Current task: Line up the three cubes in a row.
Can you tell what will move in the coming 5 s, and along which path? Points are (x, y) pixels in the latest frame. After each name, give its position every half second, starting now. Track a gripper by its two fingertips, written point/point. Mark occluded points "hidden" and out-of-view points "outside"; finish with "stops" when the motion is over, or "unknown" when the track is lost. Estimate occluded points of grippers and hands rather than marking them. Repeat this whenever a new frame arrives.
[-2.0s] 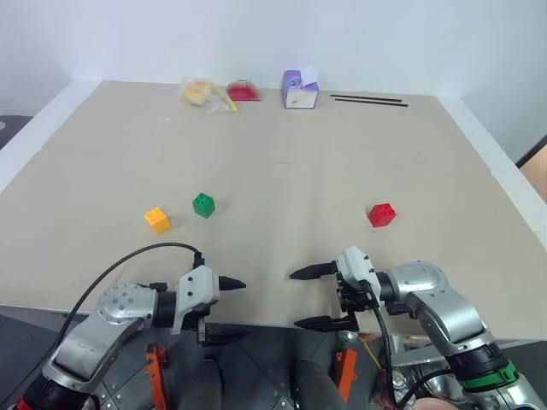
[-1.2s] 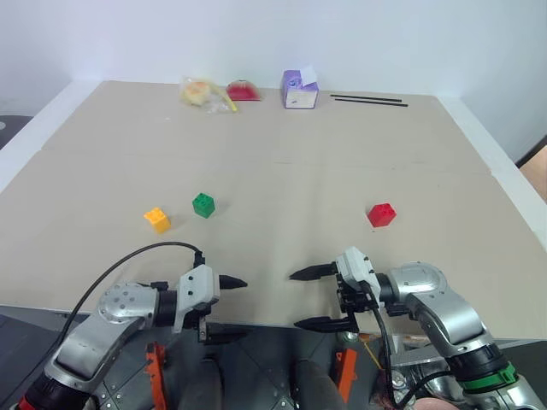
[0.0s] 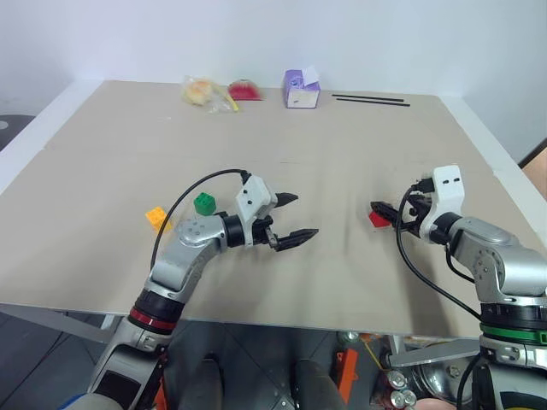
red cube: (381, 215) (381, 215) (361, 219) (312, 230) (321, 236) (331, 243) stops
green cube: (204, 204) (204, 204) (204, 204) (204, 204) (204, 204) (204, 204) (204, 204) (204, 204) (205, 204) (221, 212) (268, 236)
left gripper: (298, 197)/(320, 230) (298, 196)/(318, 229) (285, 208)/(302, 243) (253, 237)/(263, 278) (252, 234)/(264, 275) (251, 231)/(265, 271) (199, 196)/(231, 216) (180, 195)/(221, 212) (189, 199)/(223, 214) (212, 208)/(228, 218) (262, 229)/(272, 246)
right gripper: (404, 196)/(370, 203) (396, 202)/(367, 217) (368, 212)/(353, 227) (315, 220)/(308, 243) (317, 223)/(317, 253) (319, 227)/(327, 262) (288, 189)/(285, 222) (279, 179)/(273, 211) (279, 177)/(273, 211) (288, 185)/(284, 218) (320, 217)/(324, 256)

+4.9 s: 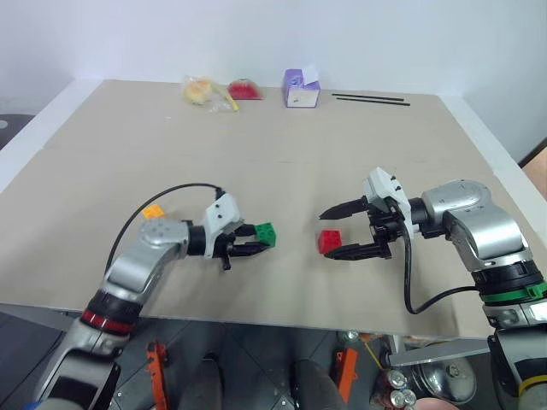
green cube: (265, 235) (278, 240) stops
yellow cube: (156, 216) (156, 216) (156, 216) (156, 216) hidden (163, 215) (164, 215) hidden hidden hidden (216, 217)
left gripper: (259, 229)/(270, 245) (273, 231)/(279, 249) (276, 234)/(281, 254) (279, 231)/(282, 264) (199, 168)/(234, 183) (127, 197)/(173, 190) (123, 206)/(167, 194) (138, 210)/(173, 201) (154, 214)/(179, 208) (158, 212)/(179, 208) (189, 213)/(207, 220)
right gripper: (319, 217)/(324, 255) (323, 218)/(325, 256) (329, 212)/(327, 248) (328, 207)/(326, 244) (294, 176)/(287, 210) (269, 184)/(268, 220) (267, 180)/(267, 216) (267, 179)/(266, 215) (266, 178)/(265, 214) (266, 176)/(264, 210) (275, 175)/(274, 211)

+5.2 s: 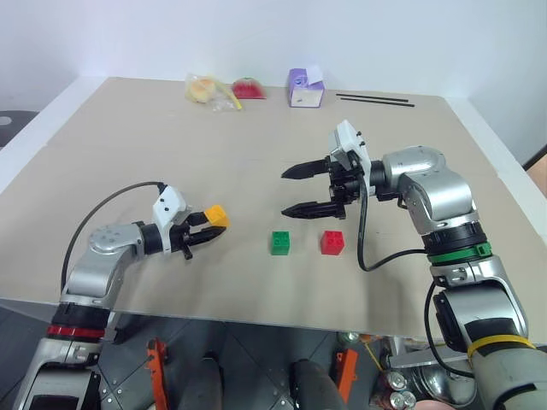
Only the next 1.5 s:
yellow cube: (216, 217) (228, 234) (227, 243) (227, 243)
left gripper: (210, 216)/(227, 228) (223, 228)/(234, 247) (226, 233)/(229, 264) (229, 231)/(228, 271)
right gripper: (281, 176)/(281, 213) (299, 186)/(297, 225) stops

